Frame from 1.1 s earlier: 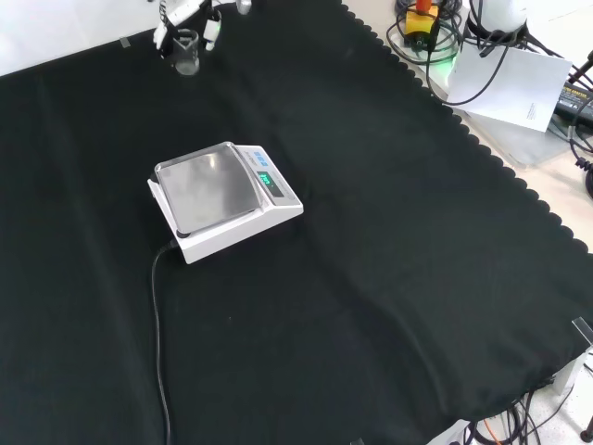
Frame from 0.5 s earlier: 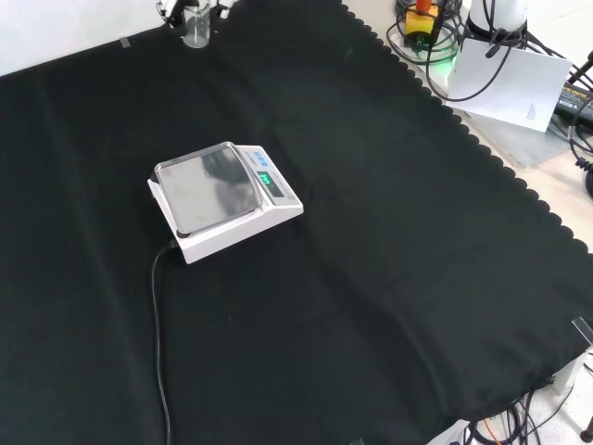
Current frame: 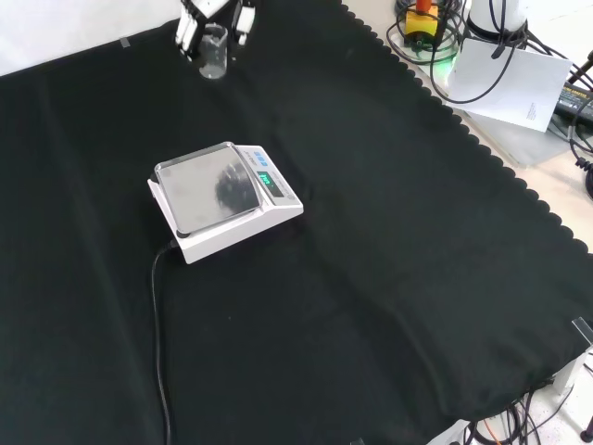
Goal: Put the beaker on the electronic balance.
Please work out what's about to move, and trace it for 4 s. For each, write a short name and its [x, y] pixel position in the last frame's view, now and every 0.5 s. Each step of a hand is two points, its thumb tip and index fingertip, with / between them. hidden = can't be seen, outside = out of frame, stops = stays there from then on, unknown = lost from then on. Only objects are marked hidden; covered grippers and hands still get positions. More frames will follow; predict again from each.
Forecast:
clear glass beaker: [213, 52] [224, 98] [221, 120] [217, 142] [214, 164] [206, 161] stops
five-fingered robot hand: [238, 44]/[198, 47] [249, 88]/[209, 97] [244, 112]/[206, 121] [239, 135]/[202, 144] [233, 159]/[198, 168] [225, 159]/[189, 166] [231, 161]/[176, 173] [238, 143]/[169, 161] [243, 132]/[164, 154]

